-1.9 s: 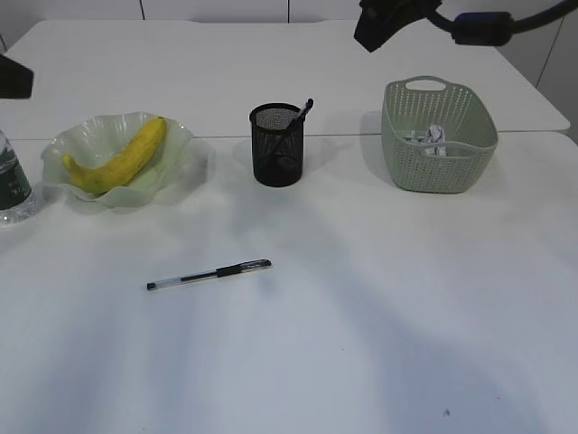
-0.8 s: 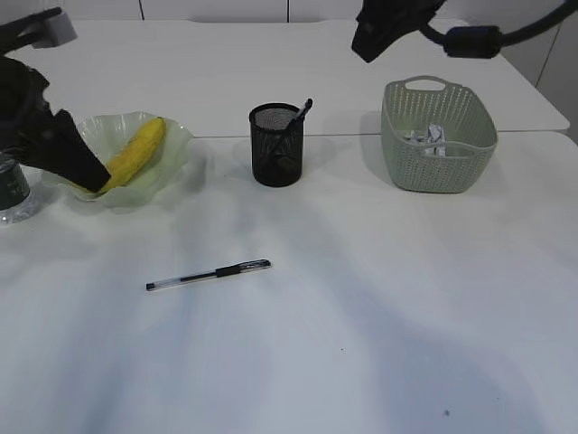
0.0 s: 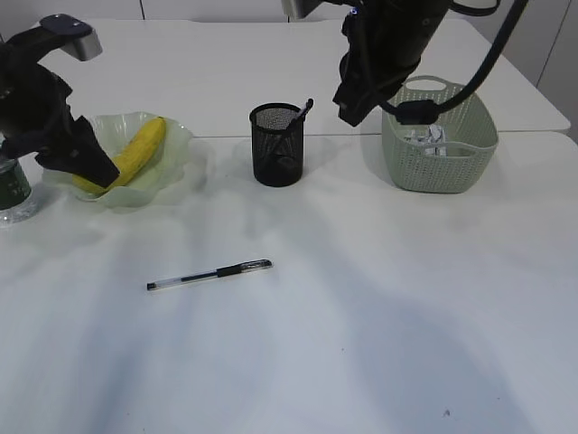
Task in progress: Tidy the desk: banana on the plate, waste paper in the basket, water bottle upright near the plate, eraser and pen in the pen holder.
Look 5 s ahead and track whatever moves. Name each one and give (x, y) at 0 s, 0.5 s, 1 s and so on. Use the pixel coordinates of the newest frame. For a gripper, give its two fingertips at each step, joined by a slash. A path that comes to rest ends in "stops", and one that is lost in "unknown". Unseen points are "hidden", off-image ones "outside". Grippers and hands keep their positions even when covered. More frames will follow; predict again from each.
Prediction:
robot's left gripper: (111, 165)/(125, 178) (128, 186)/(138, 196) (130, 205)/(140, 215) (155, 239)/(160, 255) (169, 275)/(173, 291) (178, 280)/(182, 298) (181, 267)/(184, 285) (181, 271)/(184, 289) (181, 276)/(184, 295) (182, 277)/(185, 296) (182, 284)/(183, 292)
robot's right gripper: (351, 116)/(351, 116) (355, 115)/(355, 114) (352, 127)/(352, 127) (348, 143)/(348, 143) stops

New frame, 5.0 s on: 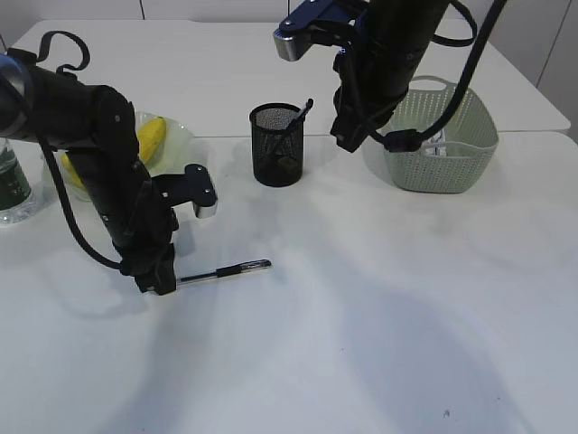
clear pen with black grip: (209, 274) (209, 276) (210, 278) (210, 269) (217, 223) (221, 175) (223, 127) (224, 97) (221, 74) hidden hidden
robot's left gripper: (182, 284)/(183, 292) (181, 290)/(181, 293) (182, 290)/(182, 294) (181, 283)/(182, 286) (193, 229)/(194, 232) (189, 191)/(191, 194) (197, 140)/(199, 143) (201, 106)/(204, 109) (196, 92)/(199, 95) (186, 52)/(188, 55) outside
robot's right gripper: (348, 143)/(349, 143) (351, 142)/(351, 142) (351, 142)/(351, 142) (351, 142)/(351, 142) (352, 142)/(352, 142) (346, 86)/(346, 85) (360, 80)/(361, 79) (380, 67)/(381, 66) (335, 60)/(361, 50) (306, 15)/(338, 13) outside

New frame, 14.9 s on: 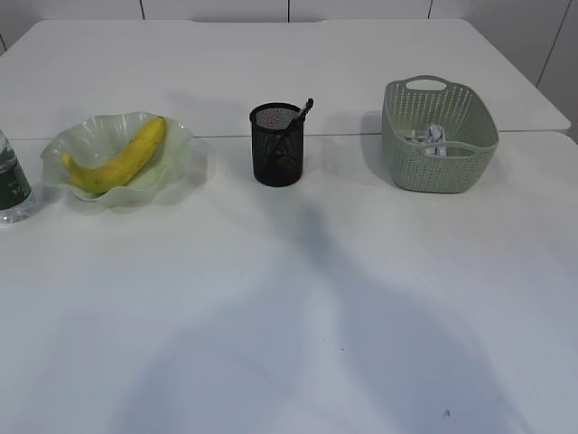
clear pen with black grip: hidden hidden hidden (325, 32) (321, 48) (313, 57) (304, 53) (295, 62) (291, 73) (289, 85) (280, 97)
robot's right gripper: outside outside outside outside (312, 4)/(319, 3) (305, 11)/(312, 10) (295, 12)/(301, 11) (290, 29)/(296, 29) (288, 34)/(294, 34) (285, 54)/(290, 54) (275, 69)/(281, 68)

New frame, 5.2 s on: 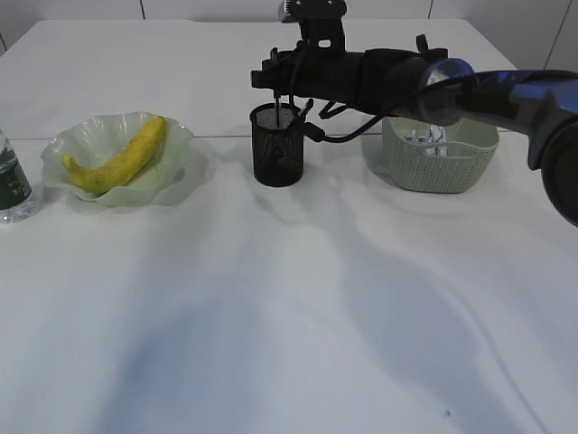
clear pen with black grip: (277, 100) (274, 112) (271, 124) (269, 131) stops
robot's right gripper: (271, 68)/(277, 67) (269, 68)/(279, 67) (266, 60)/(281, 58) outside outside outside stops

